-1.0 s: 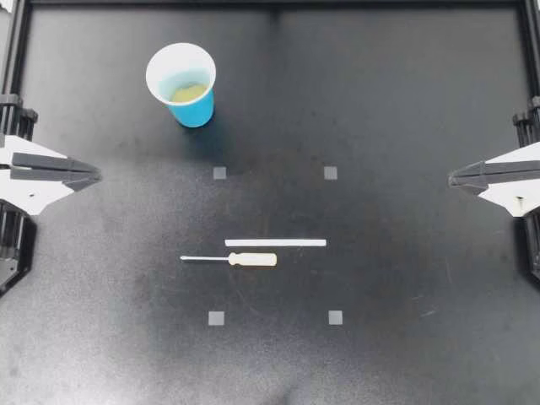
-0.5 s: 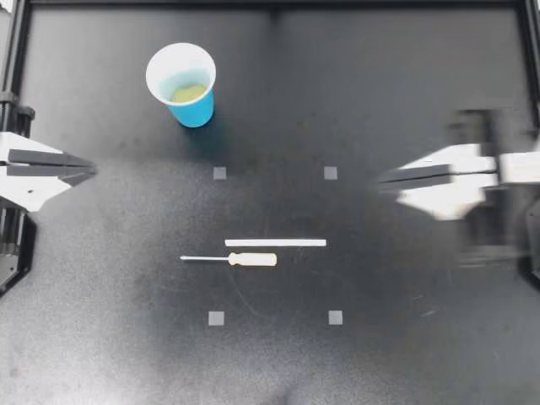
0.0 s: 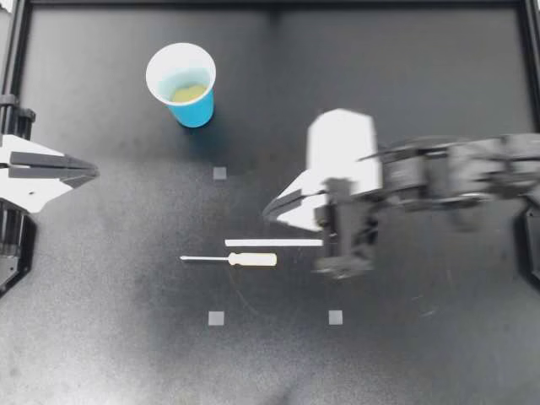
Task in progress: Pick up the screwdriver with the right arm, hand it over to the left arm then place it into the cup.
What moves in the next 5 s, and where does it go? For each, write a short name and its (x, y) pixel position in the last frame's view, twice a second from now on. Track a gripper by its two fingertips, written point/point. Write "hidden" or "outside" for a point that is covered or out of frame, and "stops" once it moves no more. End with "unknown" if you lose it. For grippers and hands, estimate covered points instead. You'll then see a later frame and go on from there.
yellow-handled screwdriver: (239, 259) (239, 259) (239, 259) (239, 259) (240, 260) (243, 267) (233, 225) (215, 198) (207, 192) (206, 192) (195, 156)
left gripper: (98, 170)/(98, 175) (100, 173)/(100, 178) (101, 175)/(101, 181) (100, 175)/(100, 181) (99, 173)/(99, 178) (98, 173)/(98, 178) (119, 165)/(119, 201) (157, 162)/(156, 204) (189, 161)/(187, 202) (196, 170)/(196, 183) (186, 135)/(187, 141)
right gripper: (263, 212)/(265, 217) (239, 221)/(237, 245) (243, 229)/(239, 261) (246, 243)/(243, 268) (246, 254)/(246, 265) (250, 260)/(250, 271) (238, 219)/(240, 231) (217, 189)/(218, 205) (208, 183)/(208, 199) (206, 184)/(206, 200) (221, 177)/(220, 200)

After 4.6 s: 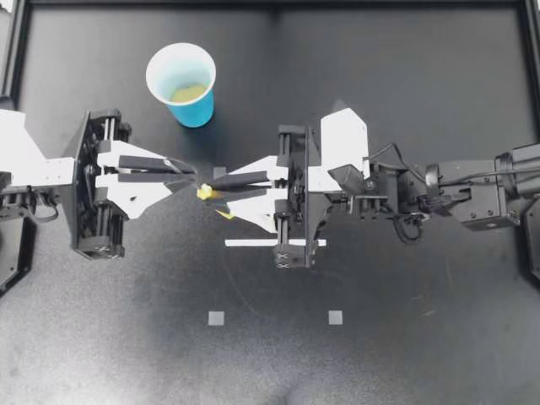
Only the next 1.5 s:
yellow-handled screwdriver: (206, 192) (192, 147) (178, 101) (165, 56)
left gripper: (197, 172)/(197, 178) (184, 125)/(185, 131) (171, 79)/(172, 85) (158, 32)/(160, 38)
right gripper: (206, 184)/(206, 200) (225, 175)/(224, 201) (244, 166)/(242, 201) (263, 157)/(261, 202)

